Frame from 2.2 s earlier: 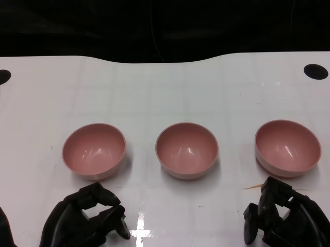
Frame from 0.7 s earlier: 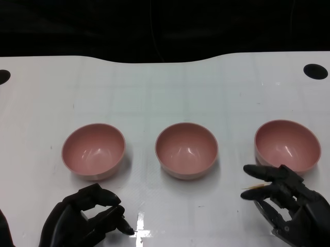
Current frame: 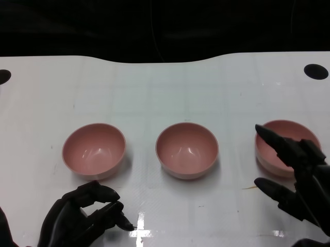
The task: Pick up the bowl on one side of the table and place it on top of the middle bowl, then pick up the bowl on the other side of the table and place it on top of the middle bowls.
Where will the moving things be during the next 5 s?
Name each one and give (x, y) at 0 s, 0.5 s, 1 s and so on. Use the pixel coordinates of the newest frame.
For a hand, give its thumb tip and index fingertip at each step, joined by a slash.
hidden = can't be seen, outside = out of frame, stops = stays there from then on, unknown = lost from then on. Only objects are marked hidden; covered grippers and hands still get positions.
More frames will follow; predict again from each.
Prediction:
pink bowl: (288, 148) (288, 148) (288, 148) (289, 148) (290, 139) (274, 125) (239, 125) (205, 125) (191, 135) (185, 142) (185, 143)
hand on the right: (255, 181)/(256, 126) (259, 176)/(257, 125) (269, 177)/(266, 134) (273, 179)/(270, 147) (268, 168)/(266, 144) (253, 155)/(253, 134) (226, 157)/(223, 136) (200, 159)/(194, 139) (187, 171)/(180, 152) (179, 174)/(166, 152) (178, 167)/(162, 136)

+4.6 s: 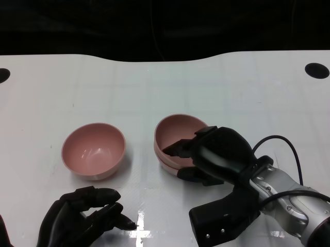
hand on the left: (136, 227)/(120, 197) (136, 227)/(120, 196) (135, 223)/(118, 193) (135, 220)/(119, 193) (132, 213)/(119, 182) (126, 200)/(119, 155) (119, 187)/(118, 128) (115, 179)/(122, 127) (111, 176)/(120, 142) (110, 179)/(118, 153) (108, 178)/(116, 155)
hand on the right: (178, 174)/(163, 151) (178, 165)/(162, 133) (191, 172)/(176, 130) (214, 187)/(206, 157) (231, 201)/(227, 176) (239, 213)/(237, 183) (248, 225)/(246, 190) (248, 226)/(249, 193) stops

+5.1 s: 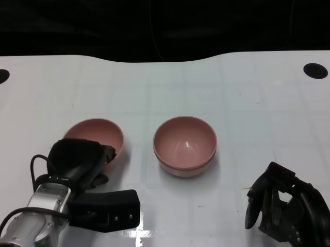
pink bowl: (185, 144) (185, 144) (185, 144) (184, 143) (183, 143) (177, 138) (180, 134) (186, 131) stops
pink bowl: (92, 147) (95, 140) (113, 118) (134, 113) (158, 121) (171, 131) (185, 131) (187, 130) (185, 130) stops
pink bowl: (186, 149) (186, 149) (186, 149) (185, 149) (184, 148) (179, 144) (181, 139) (186, 136) stops
hand on the left: (108, 178)/(115, 155) (111, 168)/(115, 147) (125, 151)/(124, 132) (138, 147)/(138, 129) (150, 153)/(157, 135) (160, 162)/(170, 144) (173, 162)/(184, 144) (172, 157)/(192, 132) (165, 163)/(189, 113) (149, 175)/(164, 126) (132, 193)/(140, 162)
hand on the right: (247, 228)/(247, 195) (249, 227)/(249, 195) (248, 228)/(249, 195) (247, 229)/(247, 196) (245, 230)/(244, 197) (244, 231)/(243, 198) stops

